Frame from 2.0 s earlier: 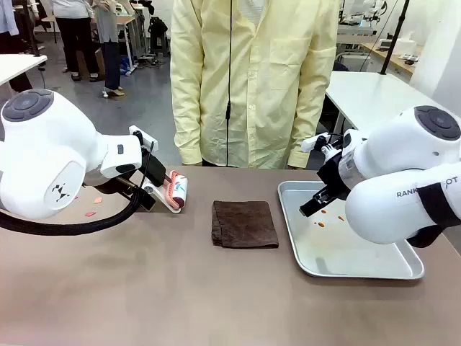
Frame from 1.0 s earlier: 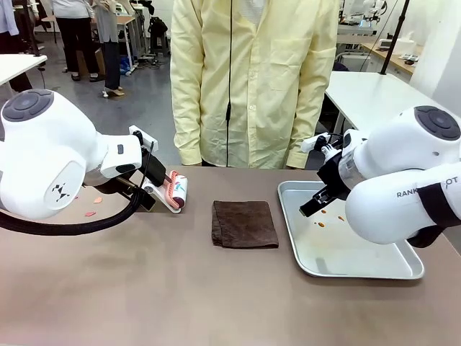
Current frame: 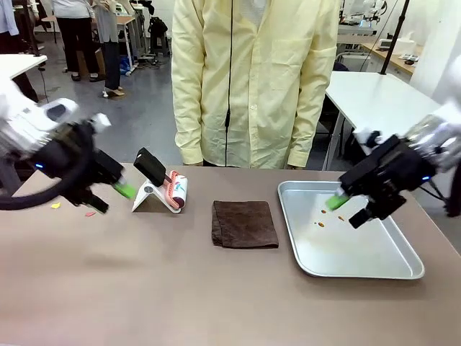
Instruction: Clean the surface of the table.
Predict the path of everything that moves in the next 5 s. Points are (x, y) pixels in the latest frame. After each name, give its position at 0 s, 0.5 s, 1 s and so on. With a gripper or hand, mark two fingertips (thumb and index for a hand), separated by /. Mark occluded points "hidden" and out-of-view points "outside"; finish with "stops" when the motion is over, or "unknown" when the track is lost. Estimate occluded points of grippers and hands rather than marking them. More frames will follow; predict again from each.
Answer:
robot's left gripper: (133, 196)/(110, 211) (9, 131)/(6, 168) outside outside outside (74, 103)/(54, 131) (135, 137)/(108, 155) (149, 158)/(122, 174) (149, 157)/(122, 174) (150, 154)/(123, 170) (157, 148)/(131, 164)
robot's right gripper: (351, 224)/(329, 205) (434, 188)/(433, 147) outside outside outside (412, 168)/(395, 137) (301, 191)/(277, 163) (278, 229)/(249, 212) (278, 230)/(250, 213) (275, 226)/(245, 216) (267, 222)/(237, 217)

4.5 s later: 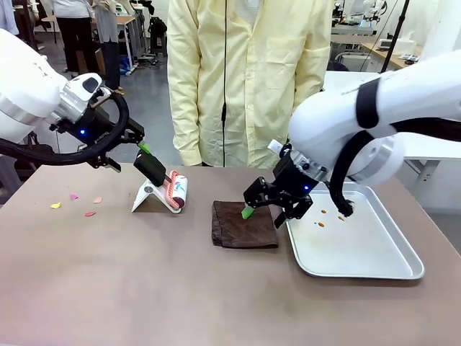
lint roller with black handle: (164, 180) (164, 180) (164, 180) (164, 180) (165, 180) (165, 180) (167, 179) (171, 171) (156, 160) (88, 168) (44, 171)
brown cloth: (243, 225) (243, 225) (243, 225) (243, 225) (242, 225) (241, 225) (240, 225) (239, 218) (253, 199) (326, 205) (384, 190)
robot's left gripper: (150, 154)/(123, 170) (157, 148)/(131, 164) (153, 152)/(128, 166) (156, 156)/(132, 169) (151, 163)/(145, 166) (152, 163)/(150, 164) (156, 162)/(151, 165) (163, 151)/(158, 155) (142, 139)/(139, 145) (74, 147)/(71, 153) outside
robot's right gripper: (275, 226)/(245, 216) (267, 222)/(237, 217) (269, 223)/(238, 217) (274, 225)/(243, 221) (265, 227)/(246, 224) (257, 226)/(244, 224) (250, 225)/(247, 224) (249, 216)/(246, 215) (253, 185)/(251, 183) (317, 187)/(316, 184) (410, 178)/(411, 174)

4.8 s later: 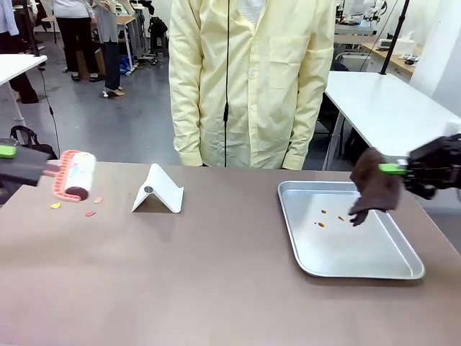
lint roller with black handle: (48, 171) (38, 171) (28, 171) (20, 172) (20, 172) (20, 172) (20, 172) (20, 172) (17, 177) (9, 187) (6, 190)
brown cloth: (375, 185) (396, 197) (417, 209) (434, 219) stops
hand on the left: outside outside outside outside outside (187, 150)/(182, 151) (147, 151)/(121, 153) (135, 152)/(103, 154) (134, 153)/(102, 156) stops
robot's left gripper: (20, 153)/(19, 160) outside outside outside outside outside outside outside outside outside outside
robot's right gripper: (373, 174)/(373, 170) (445, 199)/(447, 196) (443, 211)/(446, 208) stops

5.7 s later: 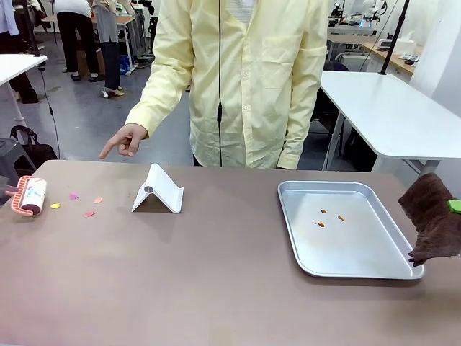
lint roller with black handle: (9, 191) (18, 192) (42, 190) (70, 189) (88, 188) (83, 179) (70, 165) hidden hidden hidden (5, 182)
yellow paper scrap: (55, 205) (55, 205) hidden (92, 192) hidden hidden hidden hidden hidden hidden hidden
pink paper scrap: (73, 197) (73, 197) (75, 197) hidden (86, 200) hidden (86, 200) stops
red paper scrap: (90, 214) (90, 214) (90, 214) (90, 214) hidden (111, 195) (100, 180) hidden hidden hidden (15, 196)
hand on the left: (131, 155)/(100, 158) (130, 156)/(99, 158) (154, 153)/(143, 156) outside outside outside outside outside outside outside outside
robot's left gripper: outside outside (16, 177)/(13, 182) (49, 178)/(47, 182) (74, 180)/(72, 184) (70, 176)/(67, 181) outside/(1, 149) outside outside outside outside

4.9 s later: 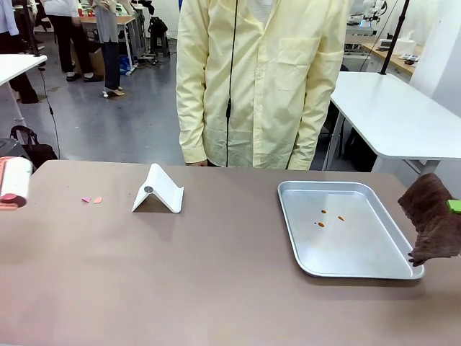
lint roller with black handle: (1, 183) (19, 180) (27, 187) (35, 191) (58, 188) (82, 185) (87, 183) (52, 151) (2, 183) (1, 195) (1, 203)
pink paper scrap: (86, 200) (86, 200) (86, 200) (86, 200) hidden (103, 185) (111, 182) (84, 143) (7, 172) hidden hidden
red paper scrap: (9, 197) (38, 194) (50, 201) (66, 207) hidden hidden (117, 197) (91, 162) (8, 200) hidden hidden
robot's left gripper: outside outside (3, 177)/(0, 182) (9, 181)/(6, 186) (35, 179)/(32, 184) (73, 178)/(69, 183) (73, 177)/(69, 182) (24, 144)/(25, 151) outside outside outside

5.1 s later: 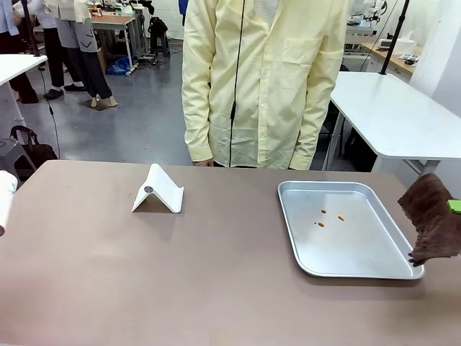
brown cloth: (434, 219) (434, 219) (402, 223) (373, 212) (378, 215) (356, 218) (339, 223) (321, 229) (320, 228) (341, 221) (342, 215)
robot's right gripper: (444, 209)/(447, 206) (444, 209)/(447, 206) (412, 215)/(413, 213) (378, 205)/(377, 204) (377, 206)/(376, 206) (349, 212)/(348, 211) (329, 219)/(327, 218) (308, 228)/(307, 228) (310, 225)/(309, 225) (334, 215)/(333, 214) (340, 206)/(338, 205)

